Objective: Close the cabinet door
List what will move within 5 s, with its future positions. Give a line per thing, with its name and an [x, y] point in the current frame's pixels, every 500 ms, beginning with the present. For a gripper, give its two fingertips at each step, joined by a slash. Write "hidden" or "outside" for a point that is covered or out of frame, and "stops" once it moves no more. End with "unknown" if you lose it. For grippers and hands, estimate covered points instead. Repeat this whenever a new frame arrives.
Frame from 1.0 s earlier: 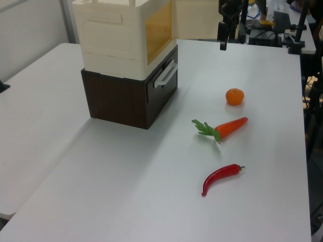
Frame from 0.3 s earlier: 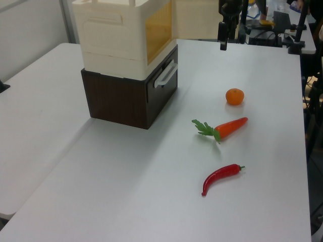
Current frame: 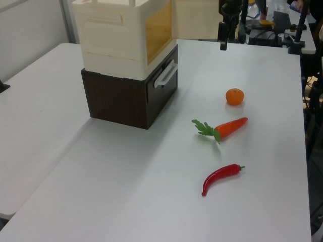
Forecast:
cream cabinet door: [207, 18] [207, 18] [207, 18] [207, 18] [207, 18] [207, 18] [208, 20] [192, 27] [172, 32] [162, 32] [162, 32]
gripper: [233, 41]/[225, 52] [231, 47]/[228, 52] [229, 47]/[229, 47] [227, 14]/[227, 14] outside outside [222, 5]/[221, 5] [203, 11]/[203, 11] [182, 18]/[182, 18] [182, 18]/[182, 18] [195, 41]/[195, 41]

